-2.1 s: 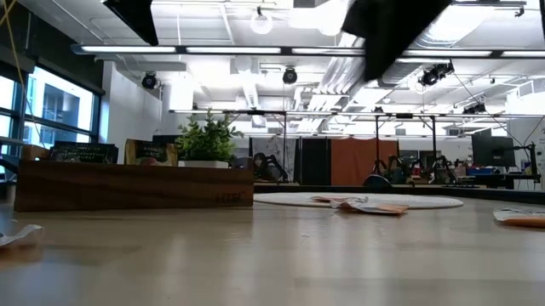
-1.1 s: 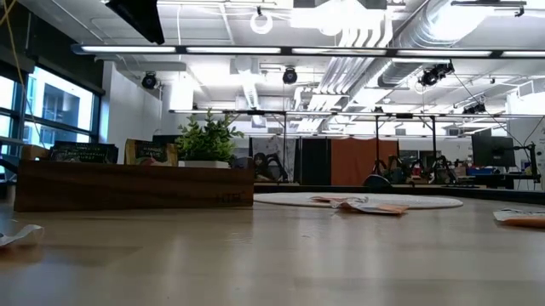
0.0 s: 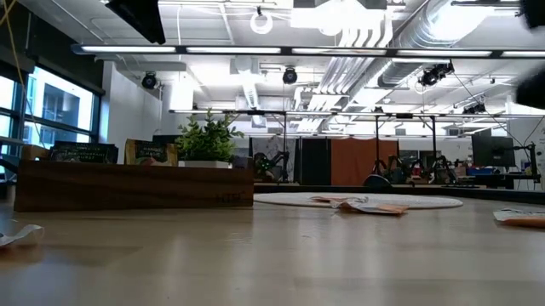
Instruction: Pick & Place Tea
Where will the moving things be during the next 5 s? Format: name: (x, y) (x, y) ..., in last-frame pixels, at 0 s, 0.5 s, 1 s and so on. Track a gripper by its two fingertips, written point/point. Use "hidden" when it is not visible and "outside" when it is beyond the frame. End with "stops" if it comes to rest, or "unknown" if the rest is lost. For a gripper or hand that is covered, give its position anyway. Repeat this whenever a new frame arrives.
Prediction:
yellow and black tea packet: hidden (286, 163) (183, 111) (166, 142) (155, 165) (153, 169) stops
white and orange tea packet: (339, 200) (339, 200) (339, 200) (339, 200) (339, 200) (339, 200) (339, 200) (339, 200) (330, 198) (308, 158) (249, 125)
robot's right gripper: outside (312, 134)/(312, 134) (212, 96)/(212, 96) (184, 127)/(184, 127) (182, 128)/(184, 125) (234, 96)/(236, 91) (342, 137)/(337, 131) (357, 200)/(351, 192) (354, 219)/(349, 212) (331, 181)/(330, 180) (252, 95)/(253, 97)

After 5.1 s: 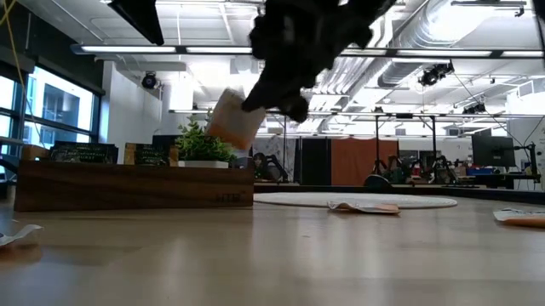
yellow and black tea packet: (153, 169) (158, 170) (162, 170) (164, 170) stops
white and orange tea packet: (235, 120) (231, 144) (228, 165) (225, 171) (225, 171) (225, 171) (225, 171) (225, 171) (225, 171) (225, 172) (223, 176)
white and orange tea packet: (364, 207) (364, 207) (364, 207) (364, 207) (364, 207) (364, 207) (376, 205) (358, 200) (279, 169) (221, 143) (221, 163)
wooden tea organizer box: (135, 184) (141, 184) (148, 184) (153, 184) stops
robot's right gripper: (245, 109)/(245, 109) (233, 145)/(234, 145) (236, 156)/(238, 159) (218, 132)/(221, 139) (334, 98)/(329, 105) (366, 183)/(344, 176) (361, 214)/(334, 209) (346, 227)/(345, 227) (257, 167)/(256, 166) (216, 130)/(216, 129) (214, 135)/(220, 133)

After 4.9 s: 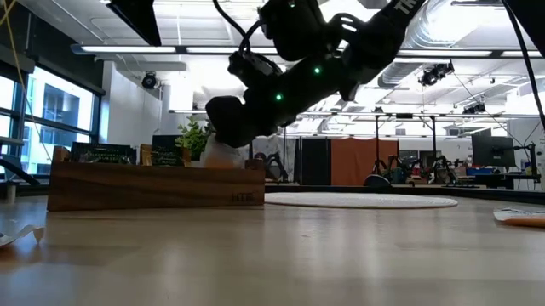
white and orange tea packet: (223, 159) (214, 178) stops
white and orange tea packet: (525, 218) (525, 218) (525, 218) (525, 218) (525, 218) (525, 218) (525, 218) (527, 219) (528, 220) (411, 162) (295, 104)
robot's right gripper: (216, 138)/(220, 136) (203, 130)/(211, 122) (219, 97)/(224, 88) (457, 103)/(452, 106) (511, 140)/(506, 138) outside (531, 207)/(530, 206) (540, 226)/(538, 223) (536, 203)/(531, 203) outside (316, 91)/(316, 90)

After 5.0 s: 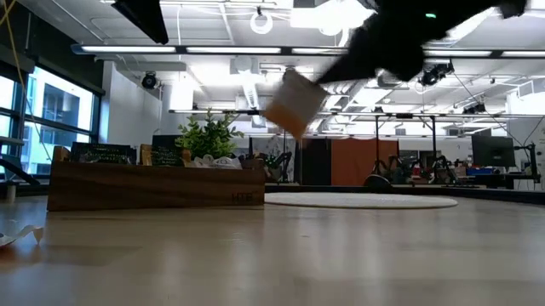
white and orange tea packet: (295, 104) (226, 136) (233, 162) stops
white and orange tea packet: (12, 237) (12, 237) (12, 237) (12, 237) (12, 237) (12, 237) (17, 235) (108, 209) (241, 155) (246, 136) (237, 152)
robot's left gripper: (161, 40)/(167, 41) (161, 41)/(166, 41) (163, 39)/(166, 41) (165, 38)/(168, 40) (161, 41)/(158, 32) (51, 116)/outside (6, 234)/outside (116, 211)/(112, 212) (245, 119)/(246, 119) (240, 111)/(240, 111) (229, 136)/(229, 137)
robot's right gripper: (316, 91)/(316, 90) (236, 114)/(236, 114) (244, 145)/(243, 144) (240, 143)/(236, 133) (271, 82)/(267, 75) (318, 49)/(309, 48) (317, 52)/(309, 50) (316, 56)/(309, 54) (367, 90)/(365, 85) (374, 96)/(373, 92) (372, 95)/(371, 91)

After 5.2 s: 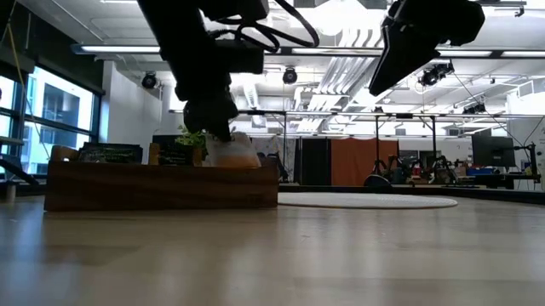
white and orange tea packet: hidden hidden hidden hidden hidden hidden hidden hidden (247, 150) (245, 156) (244, 164)
robot's left gripper: (228, 134)/(228, 135) (225, 140)/(226, 141) (228, 127)/(230, 136) (210, 53)/(212, 59) (169, 23)/(173, 25) (169, 26)/(175, 30) (169, 26)/(177, 29) (177, 11)/(186, 14) stops
robot's right gripper: (372, 94)/(371, 91) (361, 88)/(361, 86) (354, 84)/(354, 82) (422, 59)/(416, 64) outside outside outside (321, 49)/(322, 48) (238, 124)/(238, 124) (241, 140)/(242, 140) (240, 137)/(240, 126)

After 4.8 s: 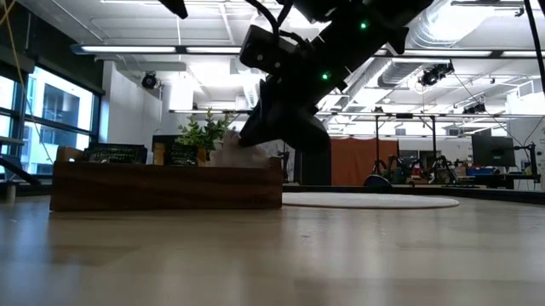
robot's left gripper: (177, 11)/(185, 15) (177, 11)/(184, 16) (177, 11)/(184, 16) (176, 12)/(184, 16) (176, 12)/(184, 16) (176, 12)/(183, 17) outside (109, 40)/(109, 40) (109, 18)/(108, 17) (132, 62)/(132, 62) (141, 74)/(141, 73)
robot's right gripper: (241, 143)/(241, 137) (240, 106)/(242, 97) (240, 133)/(240, 129) (242, 149)/(242, 144) (243, 150)/(243, 149) (249, 100)/(248, 100) outside outside outside (433, 5)/(432, 5) (425, 32)/(425, 32)

